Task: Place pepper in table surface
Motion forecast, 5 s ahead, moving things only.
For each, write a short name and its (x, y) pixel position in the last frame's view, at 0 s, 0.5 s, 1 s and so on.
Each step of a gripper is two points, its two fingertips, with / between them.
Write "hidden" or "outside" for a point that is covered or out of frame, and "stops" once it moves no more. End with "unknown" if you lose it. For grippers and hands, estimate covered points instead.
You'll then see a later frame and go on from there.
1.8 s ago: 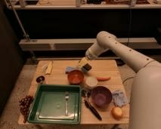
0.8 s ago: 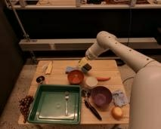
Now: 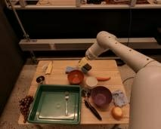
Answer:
robot's right gripper: (85, 59)/(78, 68) (87, 57)/(80, 67) (91, 56)/(84, 66) (92, 57)/(85, 66) (99, 59)/(93, 69) (98, 59)/(92, 69) (99, 59)/(92, 69) (98, 59)/(92, 69) (99, 59)/(93, 69) (109, 60)/(104, 72) (110, 62)/(106, 73)

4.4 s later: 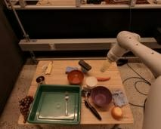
red chili pepper: (103, 79) (103, 79) (103, 79) (103, 79) (103, 79) (103, 79) (103, 79) (103, 79) (103, 79) (103, 79) (106, 74)
robot's right gripper: (106, 60)/(101, 71) (110, 62)/(106, 73) (108, 63)/(104, 74) (102, 66)/(98, 77) (103, 67)/(99, 78) (102, 70)/(98, 81) (102, 73)/(98, 83) (101, 73)/(98, 84) (100, 74)/(97, 84) (98, 76)/(97, 81) (99, 77)/(99, 78)

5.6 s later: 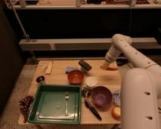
red chili pepper: (109, 68) (109, 68) (109, 68) (109, 68) (109, 68) (109, 68) (110, 68) (114, 68) (115, 69) (112, 71) (111, 73)
robot's right gripper: (104, 67)/(103, 68) (104, 67)/(104, 68) (104, 67)/(104, 68) (104, 67)/(104, 68) (104, 67)/(104, 68) (104, 67)/(104, 68) (104, 67)/(104, 68) (110, 65)/(110, 66) (111, 67)/(111, 68) (108, 69)/(108, 70) (106, 72)/(106, 73)

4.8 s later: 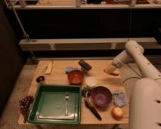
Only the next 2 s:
red chili pepper: (111, 73) (110, 75) (108, 78) (106, 81) (105, 83)
robot's right gripper: (107, 71)/(107, 72) (105, 72)/(105, 74) (105, 71)/(104, 78) stops

